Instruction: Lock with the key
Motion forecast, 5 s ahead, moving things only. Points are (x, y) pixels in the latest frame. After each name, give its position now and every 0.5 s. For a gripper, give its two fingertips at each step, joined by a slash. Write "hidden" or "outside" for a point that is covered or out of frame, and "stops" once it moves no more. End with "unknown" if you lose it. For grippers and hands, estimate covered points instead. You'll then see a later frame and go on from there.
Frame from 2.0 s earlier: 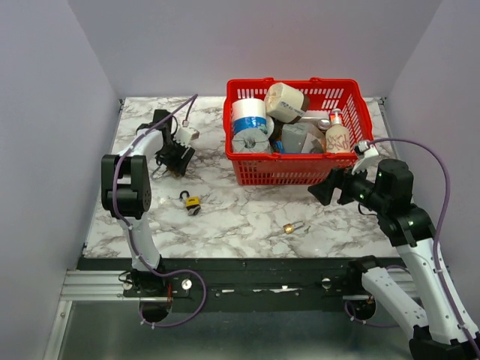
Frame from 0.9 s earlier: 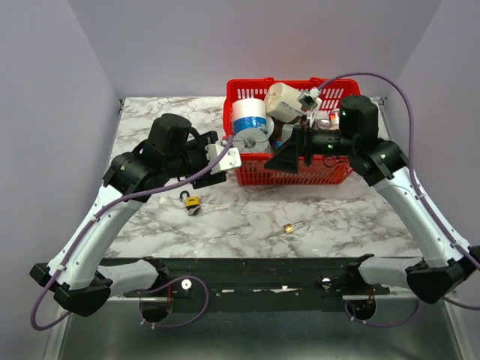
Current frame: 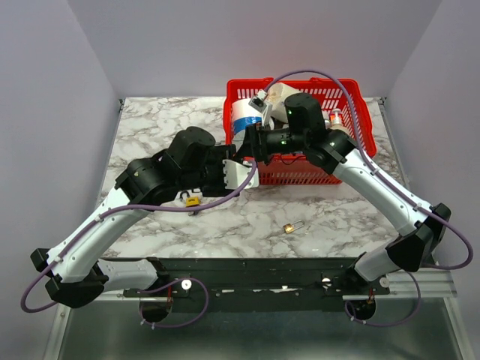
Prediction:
large brass padlock: hidden hidden (233, 156) (243, 166) (252, 178) (258, 178) (264, 179) (268, 181) stops
robot's left gripper: (227, 158)/(229, 182) (228, 154)/(231, 177) (225, 150)/(229, 181) (204, 150)/(215, 183) (228, 166)/(231, 183) (242, 172)/(242, 173) (250, 180)/(250, 183) (246, 183)/(247, 196) (249, 185)/(249, 185) (251, 187)/(251, 187) (251, 189)/(251, 189)
robot's right gripper: (226, 169)/(235, 162) (226, 174)/(229, 171) (227, 173)/(229, 171) (250, 176)/(251, 174) (262, 188)/(262, 184) (266, 185)/(265, 180) (273, 187)/(273, 181) stops

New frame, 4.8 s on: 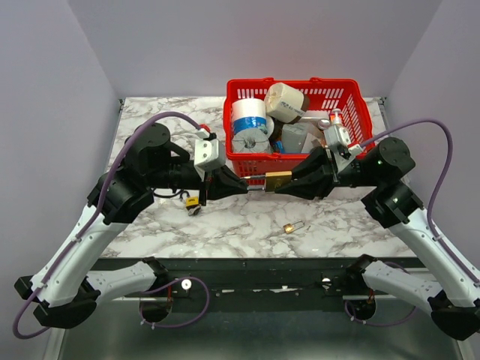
large brass padlock: (269, 181) (269, 181) (269, 181) (268, 181) (267, 174) (266, 156) (264, 137) (255, 119) (243, 115) (242, 117) (240, 124)
robot's left gripper: (251, 188)/(251, 188) (251, 190)/(251, 190) (255, 190)/(255, 190) (259, 190)/(259, 190) (254, 192)/(254, 192) (251, 174)/(254, 192) (217, 125)/(232, 136) (238, 130)/(243, 126) (244, 123)/(245, 110) stops
robot's right gripper: (275, 189)/(273, 182) (273, 189)/(272, 182) (273, 186)/(271, 180) (271, 189)/(270, 182) (269, 192)/(267, 185) (262, 195)/(262, 189) (266, 150)/(268, 144) (255, 127)/(258, 121) (245, 123)/(250, 118) (242, 123)/(247, 118) (240, 126)/(245, 119)

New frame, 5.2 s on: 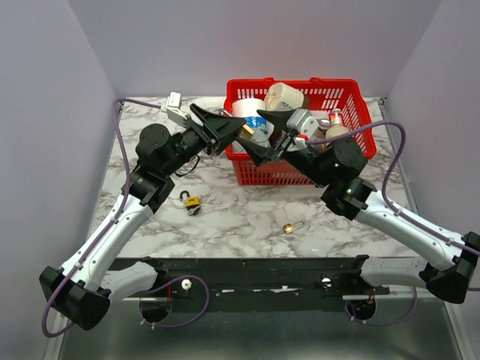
large brass padlock: (239, 127) (233, 130) (233, 130) (232, 131) (228, 133) (215, 135) (201, 138) (200, 150) (199, 154) (203, 175) (210, 216)
small silver key: (257, 138) (251, 143) (250, 144) (249, 145) (250, 144) hidden hidden hidden hidden hidden hidden
robot's left gripper: (240, 129)/(243, 118) (233, 130)/(238, 123) (233, 131)/(238, 124) (233, 132)/(238, 125) (229, 133)/(235, 124) (204, 125)/(212, 114) (196, 138)/(208, 132) (195, 151)/(208, 146) (195, 155)/(209, 150) (198, 175)/(211, 168) (210, 224)/(224, 213)
robot's right gripper: (237, 137)/(255, 112) (250, 155)/(258, 138) (247, 152)/(252, 143) (245, 146)/(245, 145) (246, 146)/(246, 146) (259, 176)/(259, 176) (271, 215)/(271, 215) (267, 223)/(267, 223) (262, 228)/(262, 223) (259, 240)/(262, 217) (263, 225)/(271, 199)

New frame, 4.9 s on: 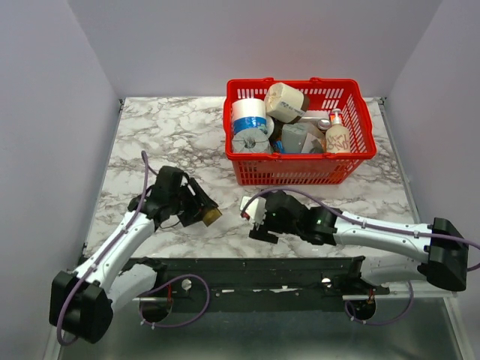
large brass padlock: (207, 212) (224, 233) (231, 231) (237, 229) stops
robot's left gripper: (204, 216)/(217, 205) (219, 239)/(233, 228) (231, 234)/(245, 223) (232, 237)/(246, 226) (230, 230)/(249, 215) (217, 221)/(235, 204) (175, 186)/(197, 176) (174, 195)/(195, 187) (183, 208)/(201, 200) stops
robot's right gripper: (261, 229)/(268, 203) (262, 215)/(272, 190) (266, 209)/(277, 184) (267, 207)/(280, 182) (267, 207)/(279, 182) (265, 209)/(277, 184) (261, 195)/(275, 168) (265, 182)/(281, 154) (264, 193)/(277, 165) stops

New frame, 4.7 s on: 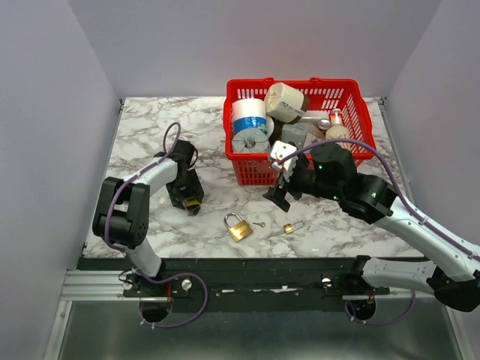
yellow padlock with keys: (191, 202) (192, 196) (192, 189) (189, 154) (187, 116) (191, 118) (192, 116) (192, 116) (191, 116) (196, 115) (228, 118)
robot's left gripper: (185, 207)/(200, 202) (185, 207)/(201, 201) (189, 201)/(200, 197) (176, 136)/(189, 134) (186, 113)/(193, 108) (191, 114)/(195, 108) (192, 115)/(195, 108) (192, 116)/(195, 109) (192, 116)/(194, 108) (188, 121)/(193, 105) (180, 125)/(193, 116)
robot's right gripper: (264, 194)/(276, 165) (263, 196)/(275, 167) (259, 204)/(268, 174) (245, 182)/(256, 151) (222, 150)/(236, 119) (204, 130)/(218, 107) (192, 125)/(206, 105) (187, 126)/(200, 110) (187, 120)/(192, 113) (189, 121)/(195, 113) (229, 121)/(235, 112)

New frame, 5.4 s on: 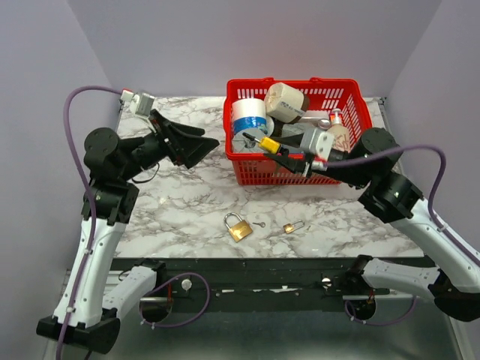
yellow padlock with keys: (265, 143) (266, 165) (266, 173) (264, 173) (269, 182) (269, 188) (270, 190) (271, 189) (270, 187) (268, 187) (268, 192)
robot's left gripper: (205, 130)/(217, 139) (224, 147)/(230, 154) (242, 167)/(246, 166) (246, 168)/(248, 170) (215, 162)/(220, 192) (248, 179)/(245, 194) (258, 181)/(256, 191) (258, 185)/(257, 187) (258, 182)/(258, 183) (254, 183)/(254, 184) (255, 190)/(255, 191)
robot's right gripper: (265, 150)/(269, 139) (268, 175)/(269, 170) (269, 177)/(271, 175) (266, 178)/(268, 176) (277, 186)/(279, 180) (272, 195)/(272, 186) (272, 197)/(272, 188) (273, 196)/(273, 187) (273, 203)/(274, 175) (274, 197)/(278, 159) (272, 212)/(273, 176)

